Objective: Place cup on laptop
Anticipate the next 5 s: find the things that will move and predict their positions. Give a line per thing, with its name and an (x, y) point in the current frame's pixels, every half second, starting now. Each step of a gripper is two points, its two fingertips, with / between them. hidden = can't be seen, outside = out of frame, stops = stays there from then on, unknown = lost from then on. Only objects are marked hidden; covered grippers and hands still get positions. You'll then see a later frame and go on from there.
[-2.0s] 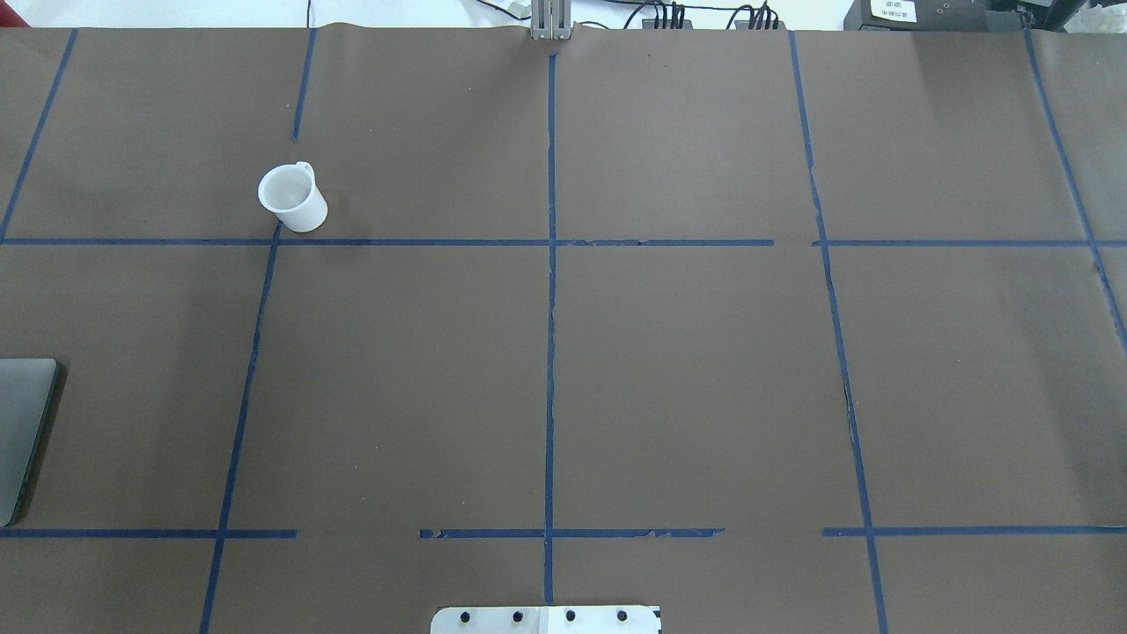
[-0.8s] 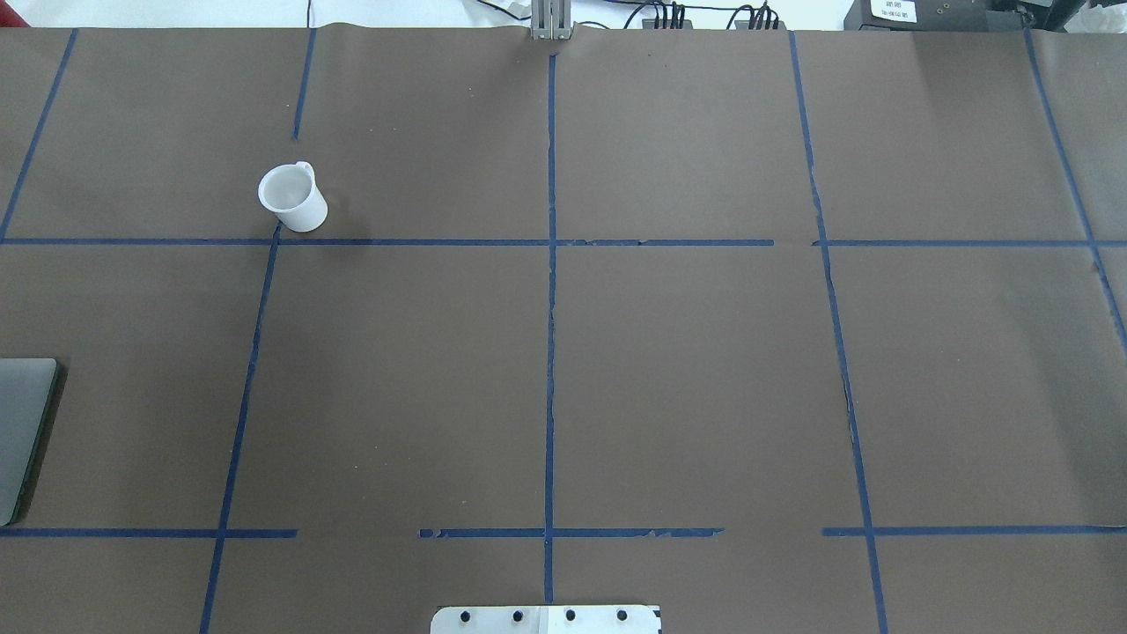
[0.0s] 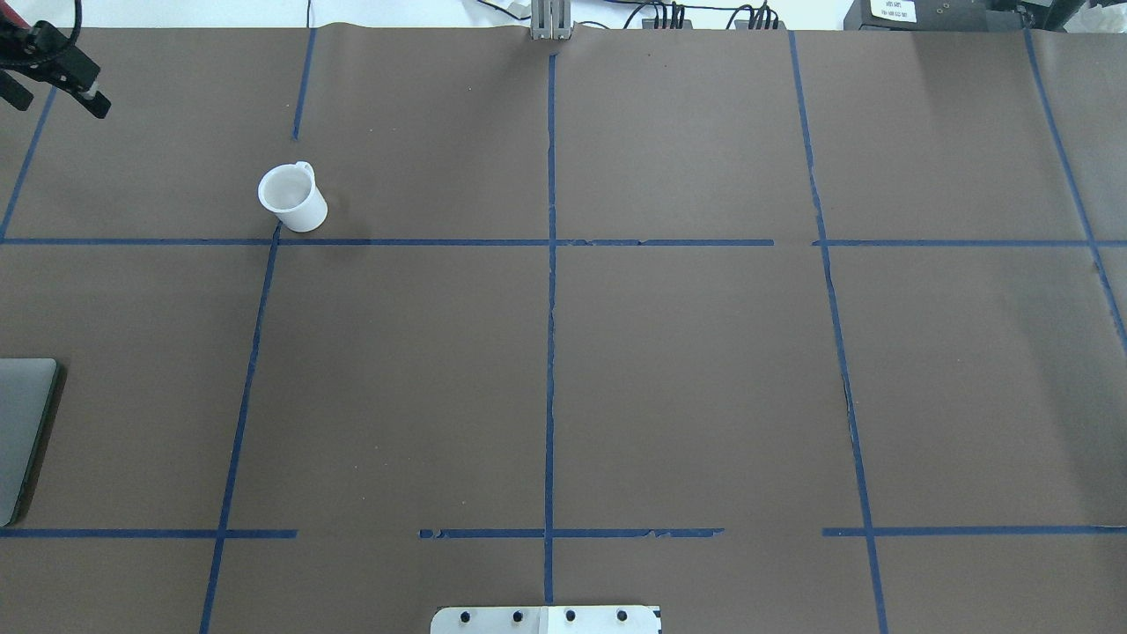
white cup: (292, 197) (292, 197) (292, 197) (292, 197) (292, 197) (292, 197) (292, 197) (287, 194) (263, 171) (153, 167) (28, 233)
black gripper: (26, 107)/(102, 115) (162, 140)/(233, 138) (228, 147)/(297, 143) (247, 143)/(314, 142) (262, 155)/(325, 155) (271, 172)/(331, 174) (274, 176)/(328, 179) (290, 171)/(306, 172) (267, 146)/(283, 148) (161, 141)/(177, 143) (33, 199)/(50, 203)

